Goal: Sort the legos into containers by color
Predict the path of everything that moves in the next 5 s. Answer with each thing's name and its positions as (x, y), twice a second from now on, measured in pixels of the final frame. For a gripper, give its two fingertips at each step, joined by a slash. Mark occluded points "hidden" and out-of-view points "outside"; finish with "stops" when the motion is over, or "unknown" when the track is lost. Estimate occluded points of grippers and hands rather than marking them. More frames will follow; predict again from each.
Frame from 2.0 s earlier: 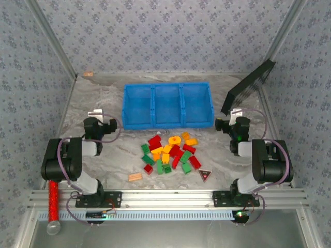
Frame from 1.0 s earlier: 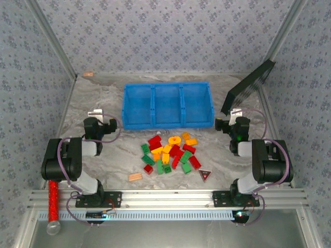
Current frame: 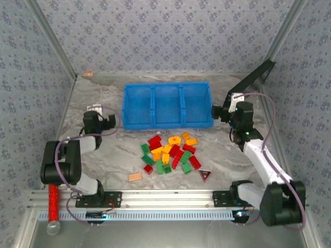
green square lego: (186, 168) (186, 168) hidden hidden hidden hidden hidden hidden (192, 113) stops
robot's left gripper: (93, 118)/(111, 116) (82, 88)/(103, 84) (92, 92)/(112, 90) (93, 93)/(113, 91) (93, 94)/(113, 92) (110, 114)/(128, 115) (131, 153)/(146, 158) (140, 167)/(154, 174) (141, 168)/(154, 174) (144, 168)/(153, 173) (146, 166)/(151, 168)
robot's right gripper: (216, 106)/(235, 107) (195, 150)/(209, 151) (181, 169)/(195, 168) (180, 168)/(192, 167) (182, 171)/(188, 169) (184, 143)/(190, 142) (192, 115)/(198, 115) (191, 108)/(196, 108) (189, 110)/(196, 110) (189, 109)/(198, 109) (192, 144)/(203, 143)

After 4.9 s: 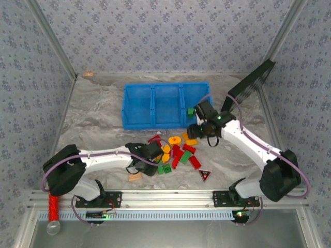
red rectangular lego: (194, 162) (194, 162) hidden hidden hidden hidden hidden hidden hidden hidden (167, 116)
robot's left gripper: (147, 167)/(152, 170) (146, 131)/(151, 133) (153, 106)/(158, 108) (169, 113)/(174, 115) (169, 118)/(175, 119) (167, 115)/(176, 117) (152, 109)/(164, 111) (145, 154)/(157, 154) (152, 165)/(164, 164) (153, 169)/(164, 169) (158, 169)/(165, 168)
robot's right gripper: (191, 134)/(202, 133) (190, 162)/(202, 159) (188, 164)/(200, 161) (193, 164)/(200, 163) (193, 153)/(198, 153) (192, 139)/(197, 138) (177, 109)/(182, 109) (165, 105)/(170, 104) (166, 113)/(172, 112) (165, 113)/(172, 111) (172, 115)/(180, 113)

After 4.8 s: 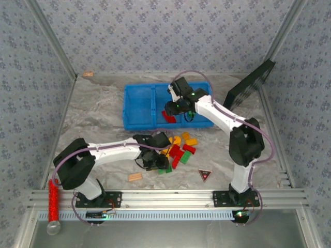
long green lego: (160, 167) (161, 167) (162, 159) hidden hidden (200, 116) stops
green rectangular lego: (185, 157) (185, 157) (185, 157) (185, 157) (185, 157) (185, 157) (185, 157) (190, 158) (196, 154) (203, 126) (200, 104)
robot's left gripper: (156, 169)/(165, 168) (160, 169)/(164, 168) (157, 164)/(161, 164) (183, 121)/(187, 121) (197, 105)/(201, 105) (194, 109)/(198, 110) (194, 110)/(201, 111) (199, 100)/(206, 101) (167, 111)/(177, 112) (134, 152)/(145, 150) (138, 162)/(148, 155)
robot's right gripper: (168, 111)/(176, 109) (182, 123)/(190, 121) (192, 137)/(201, 136) (193, 151)/(202, 154) (190, 153)/(199, 158) (188, 152)/(196, 157) (185, 152)/(193, 158) (184, 152)/(188, 155) (196, 151)/(200, 153) (204, 119)/(207, 120) (198, 101)/(201, 101)

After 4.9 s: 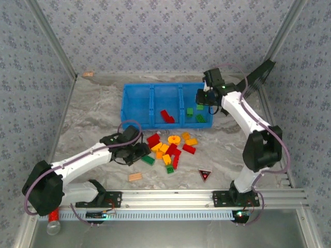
green rectangular lego: (200, 103) (198, 106) (195, 109) (198, 110) hidden hidden (201, 110) hidden hidden hidden hidden
robot's left gripper: (138, 159)/(148, 153) (140, 164)/(149, 155) (141, 165)/(150, 156) (141, 165)/(149, 158) (143, 164)/(147, 161) (162, 133)/(166, 130) (193, 97)/(198, 97) (197, 108)/(202, 108) (195, 116)/(201, 116) (191, 120)/(201, 121) (191, 113)/(202, 114)
robot's right gripper: (199, 100)/(203, 100) (194, 103)/(198, 103) (191, 105)/(198, 105) (190, 103)/(198, 102) (189, 111)/(198, 110) (190, 149)/(199, 145) (187, 161)/(196, 157) (182, 168)/(191, 163) (171, 168)/(181, 163) (165, 173)/(175, 169) (164, 173)/(174, 170)

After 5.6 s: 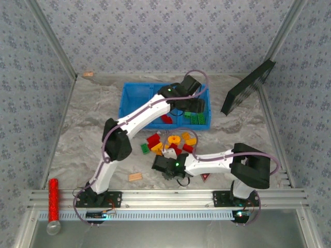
robot's left gripper: (188, 106)/(200, 107) (145, 114)/(159, 114) (130, 142)/(143, 139) (135, 149)/(147, 145) (137, 152)/(149, 148) (137, 155)/(147, 152) (138, 154)/(143, 153) (150, 129)/(156, 128) (184, 100)/(189, 100) (194, 113)/(199, 114) (196, 121)/(203, 121)
robot's right gripper: (167, 172)/(173, 170) (171, 166)/(176, 165) (192, 135)/(197, 135) (193, 114)/(197, 114) (188, 112)/(195, 112) (188, 111)/(197, 111) (190, 113)/(199, 113) (201, 129)/(210, 130) (197, 145)/(207, 145) (190, 153)/(201, 151) (188, 154)/(198, 150)

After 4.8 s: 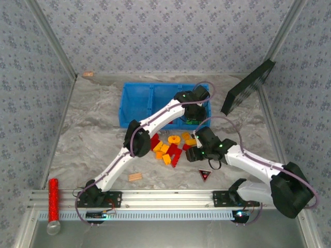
red rectangular lego: (189, 149) (189, 149) hidden hidden hidden hidden hidden hidden hidden (172, 114) (172, 113)
robot's left gripper: (197, 119)/(202, 119) (193, 122)/(203, 123) (194, 119)/(205, 119) (195, 108)/(207, 108) (171, 101)/(184, 102) (140, 119)/(153, 121) (143, 146)/(154, 150) (158, 155)/(168, 161) (169, 160)/(179, 166) (173, 160)/(182, 166) (173, 162)/(182, 167)
robot's right gripper: (189, 155)/(199, 152) (187, 152)/(198, 148) (186, 151)/(196, 148) (187, 151)/(192, 149) (186, 148)/(190, 147) (174, 122)/(177, 121) (164, 114)/(167, 113) (162, 115)/(166, 113) (162, 114)/(168, 111) (163, 108)/(171, 105) (169, 116)/(179, 112)

